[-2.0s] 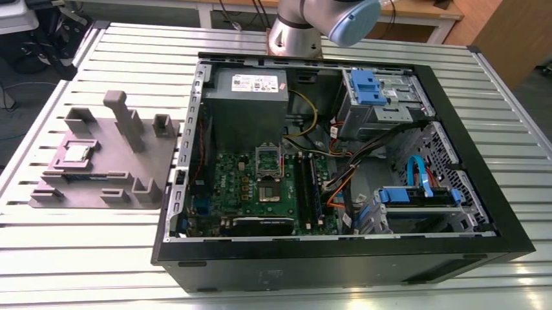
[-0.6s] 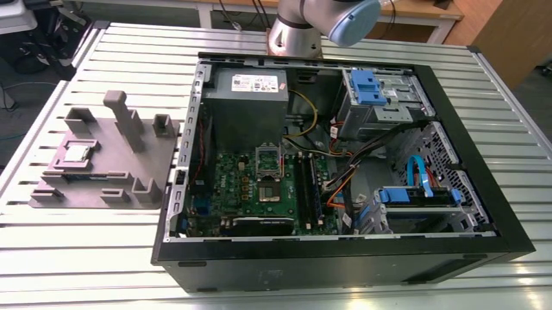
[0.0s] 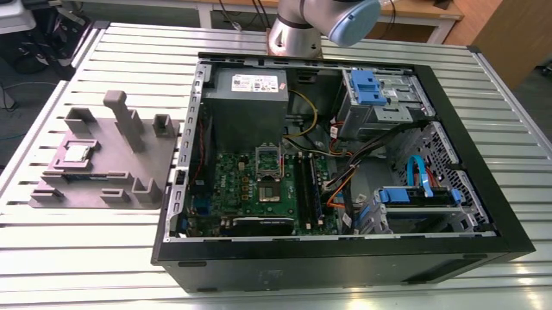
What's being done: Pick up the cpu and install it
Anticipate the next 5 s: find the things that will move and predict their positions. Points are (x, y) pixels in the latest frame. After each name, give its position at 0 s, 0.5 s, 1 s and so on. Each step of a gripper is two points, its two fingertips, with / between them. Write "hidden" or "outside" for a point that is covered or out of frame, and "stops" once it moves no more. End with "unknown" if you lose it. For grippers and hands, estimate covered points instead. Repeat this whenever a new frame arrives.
gripper: (73, 84)/(72, 84) (70, 85)/(70, 85) (70, 85)/(69, 85) (70, 85)/(69, 85) (69, 86)/(69, 86) (68, 86)/(68, 86) (66, 88)/(66, 88) (61, 89)/(60, 89) (51, 89)/(51, 89) (43, 90)/(43, 90) (39, 90)/(39, 90)

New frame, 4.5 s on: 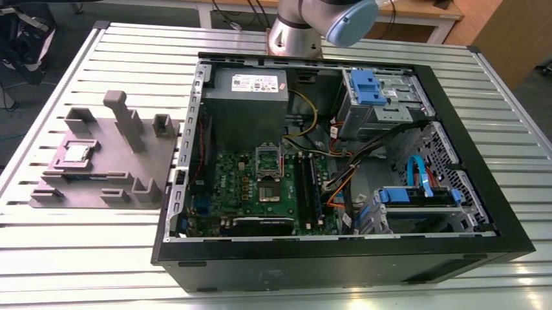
gripper: (43, 90)/(43, 90) (39, 90)/(39, 90) (37, 90)/(37, 90) (37, 90)/(37, 90) (37, 90)/(37, 90) (41, 91)/(34, 90) (48, 91)/(25, 89) (53, 90)/(18, 87) (54, 90)/(16, 88) stops

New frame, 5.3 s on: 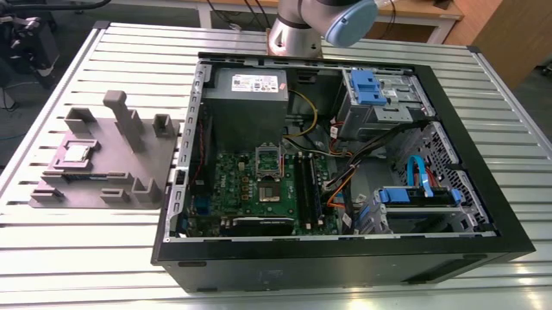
gripper: (55, 94)/(16, 93) (55, 95)/(17, 94) (56, 95)/(17, 94) (56, 96)/(18, 95) (57, 97)/(19, 96) (58, 98)/(20, 97) (58, 99)/(21, 98) (59, 100)/(22, 99) (60, 101)/(23, 100) stops

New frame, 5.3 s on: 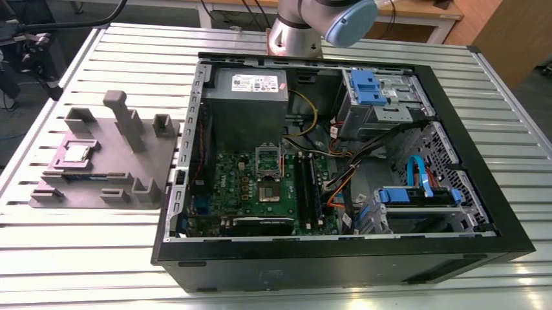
gripper: (62, 104)/(25, 103) (63, 105)/(26, 104) (63, 105)/(26, 104) (63, 106)/(27, 105) (64, 106)/(27, 105) (65, 107)/(28, 106) (65, 108)/(29, 107) (66, 109)/(29, 108) (66, 109)/(30, 108) stops

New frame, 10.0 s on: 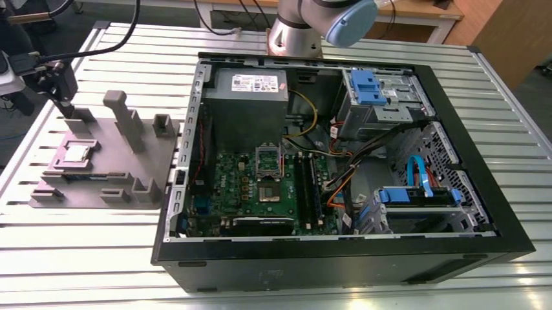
gripper: (74, 121)/(39, 120) (75, 124)/(41, 124) (76, 126)/(41, 126) (76, 126)/(41, 126) (76, 126)/(41, 126) (76, 126)/(41, 126) (76, 126)/(41, 126) (78, 126)/(43, 127) (81, 129)/(46, 130) (83, 133)/(49, 134) (85, 135)/(51, 136)

